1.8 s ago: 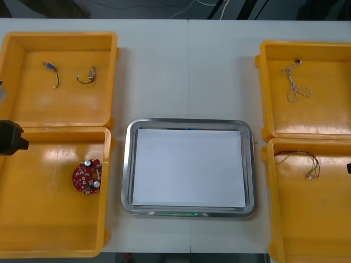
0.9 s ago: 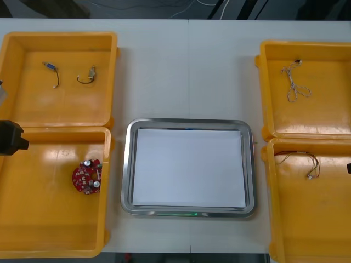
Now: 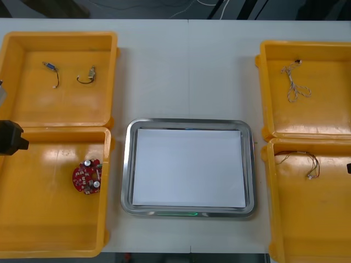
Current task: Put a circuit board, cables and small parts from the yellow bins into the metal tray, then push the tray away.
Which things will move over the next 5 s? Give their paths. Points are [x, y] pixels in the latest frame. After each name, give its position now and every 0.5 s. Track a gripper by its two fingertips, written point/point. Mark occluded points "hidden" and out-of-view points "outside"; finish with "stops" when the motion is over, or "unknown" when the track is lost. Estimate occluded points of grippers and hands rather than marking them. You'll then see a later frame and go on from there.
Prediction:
robot's left gripper: [25, 147]/[4, 147] [25, 147]/[4, 147] [25, 147]/[4, 147] [25, 147]/[4, 147] [25, 147]/[4, 147] [25, 147]/[4, 147] [28, 148]/[7, 148] [39, 147]/[20, 146] [62, 144]/[46, 137] [72, 148]/[58, 138] [81, 150]/[69, 138]
robot's right gripper: [348, 169]/outside [348, 169]/outside [348, 169]/outside [348, 169]/outside [348, 169]/outside [348, 169]/outside [348, 165]/outside [339, 164]/outside [317, 167]/[338, 170] [308, 173]/[326, 176] [304, 175]/[321, 179]

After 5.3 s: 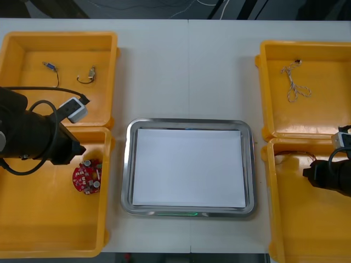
round red circuit board: [89, 176] [89, 176] [89, 177] [89, 178] [90, 178] [91, 179] [88, 179] [71, 182] [54, 185] [41, 188] [42, 191]
multicolored wire harness: [301, 162] [301, 162] [301, 162] [301, 162] [300, 162] [299, 162] [296, 163] [302, 168] [309, 173] [315, 180] [323, 192]
robot's left gripper: [84, 151]/[72, 138] [91, 161]/[81, 149] [94, 167]/[83, 155] [96, 174]/[86, 161] [95, 171]/[88, 161] [93, 167]/[90, 164] [88, 167]/[86, 163] [77, 159]/[74, 154] [57, 162]/[54, 158] [36, 177]/[32, 173] [29, 177]/[25, 174]
robot's right gripper: [304, 173]/[321, 176] [300, 176]/[317, 178] [300, 174]/[316, 176] [299, 174]/[316, 176] [299, 173]/[315, 175] [303, 174]/[311, 174] [306, 173]/[307, 173] [308, 181]/[309, 181] [324, 181]/[326, 181] [343, 190]/[345, 190] outside

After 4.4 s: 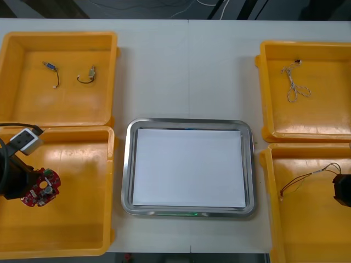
round red circuit board: [41, 187] [42, 190] [43, 193] [44, 195] stops
multicolored wire harness: [314, 178] [322, 190] [330, 202] [334, 210] stops
robot's left gripper: [37, 175]/[33, 171] [29, 176]/[25, 173] [40, 183]/[37, 180] [40, 183]/[37, 180] [46, 187]/[33, 177] [46, 183]/[34, 173] [44, 179]/[32, 168] [54, 181]/[43, 169] [61, 184]/[51, 171] stops
robot's right gripper: [337, 186]/[339, 186] outside outside outside outside outside outside outside outside outside outside

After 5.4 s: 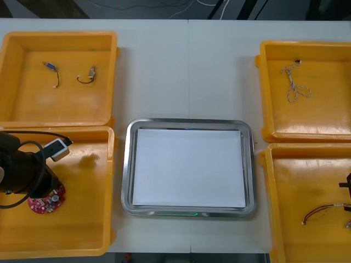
round red circuit board: [47, 196] [47, 196] [43, 194] [37, 189] [31, 184] [48, 178] [71, 171] [101, 166] [136, 167] [145, 176] [152, 185]
multicolored wire harness: [333, 212] [333, 212] [333, 212] [333, 212] [332, 213] [337, 215] [342, 218] [347, 218] [350, 215] hidden hidden
robot's left gripper: [59, 184]/[49, 172] [58, 183]/[49, 171] [55, 176]/[54, 175] [52, 178]/[51, 177] [46, 169]/[45, 167] [46, 159]/[45, 157] [67, 146]/[66, 144] [115, 145]/[114, 144] [149, 148]/[148, 146] [159, 159]/[158, 158] [162, 168]/[161, 167]
robot's right gripper: [340, 187]/[345, 207] [338, 190]/[341, 209] [332, 192]/[335, 211] [330, 193]/[334, 212] [330, 194]/[333, 213] [332, 207]/[332, 208] [339, 216]/[340, 217] outside outside outside outside

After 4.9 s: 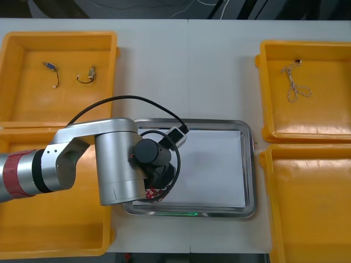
multicolored wire harness: hidden [348, 155] [327, 163] [306, 167] [286, 169] [262, 177] [245, 180] [235, 182] [228, 184] hidden hidden
robot's left gripper: [162, 167]/[161, 166] [162, 168]/[160, 166] [168, 173]/[156, 161] [168, 170]/[155, 158] [147, 143]/[131, 134] [113, 121]/[94, 114] [89, 93]/[68, 91] [79, 87]/[59, 88] [80, 82]/[62, 81] [83, 76]/[66, 76] [92, 73]/[76, 74]
robot's right gripper: outside [344, 148]/[344, 148] [317, 158]/[317, 158] [295, 164]/[296, 164] [278, 167]/[278, 166] [252, 173]/[252, 172] [234, 171]/[234, 170] [224, 176]/[225, 175] [220, 183]/[220, 183] [211, 186]/[211, 185] [212, 190]/[214, 184]

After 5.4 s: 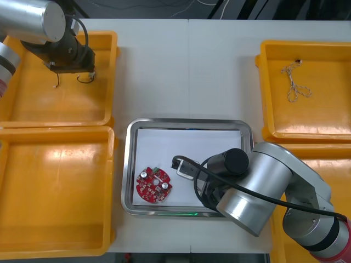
small silver solenoid with black wire: [89, 76] [89, 76] [89, 76] [89, 76] [89, 75] [89, 76] [83, 72] [74, 62] [79, 62] [95, 77] [113, 97]
robot's left gripper: [93, 71]/[76, 72] [99, 69]/[84, 70] [100, 74]/[85, 74] [101, 77]/[86, 76] [97, 76]/[93, 76] [97, 76]/[93, 76] [93, 75]/[88, 75] [79, 68]/[74, 67] [87, 65]/[82, 64] [102, 80]/[97, 79] [120, 96]/[114, 95]
robot's right gripper: [208, 192]/[215, 175] [215, 183]/[223, 165] [226, 136]/[238, 119] [272, 106]/[288, 91] [316, 71]/[338, 61] [340, 72]/outside [335, 67]/outside [327, 79]/[347, 79] [319, 82]/[338, 83] [303, 80]/[321, 82] [292, 88]/[309, 90]

